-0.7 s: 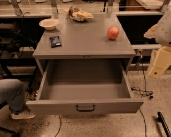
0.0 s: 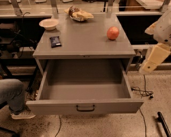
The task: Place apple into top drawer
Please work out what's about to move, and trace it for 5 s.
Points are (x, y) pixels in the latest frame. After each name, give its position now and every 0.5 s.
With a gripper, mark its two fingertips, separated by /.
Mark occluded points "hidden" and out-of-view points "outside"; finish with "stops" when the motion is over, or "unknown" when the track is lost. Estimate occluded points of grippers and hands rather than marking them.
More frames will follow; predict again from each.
red apple: (113, 33) (113, 33) (113, 33) (113, 33) (113, 33) (113, 33) (113, 33) (112, 33) (111, 34) (111, 35) (117, 32)
robot gripper with yellow fingers: (142, 73)/(146, 32) (135, 61)/(140, 33) (128, 50)/(135, 34) (121, 41)/(128, 35) (113, 39)/(120, 34) (106, 36)/(112, 32) (102, 35)/(108, 31) (100, 33)/(106, 30) (101, 34)/(106, 30) (104, 35)/(108, 31) (110, 33)/(114, 29)

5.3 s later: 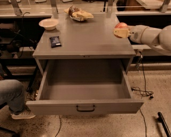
red apple: (121, 30) (119, 33) (116, 37) (112, 42) (106, 50) (98, 58) (83, 67) (72, 74) (65, 77) (63, 78) (64, 78)
robot gripper with yellow fingers: (114, 32)/(118, 27) (111, 35)/(116, 30) (109, 39)/(113, 33) (105, 45)/(109, 38) (99, 53)/(104, 45) (91, 62)/(95, 53) (77, 72)/(81, 63) (65, 80)/(70, 70) (59, 82)/(64, 73) (57, 83)/(62, 74) (57, 83)/(63, 75)

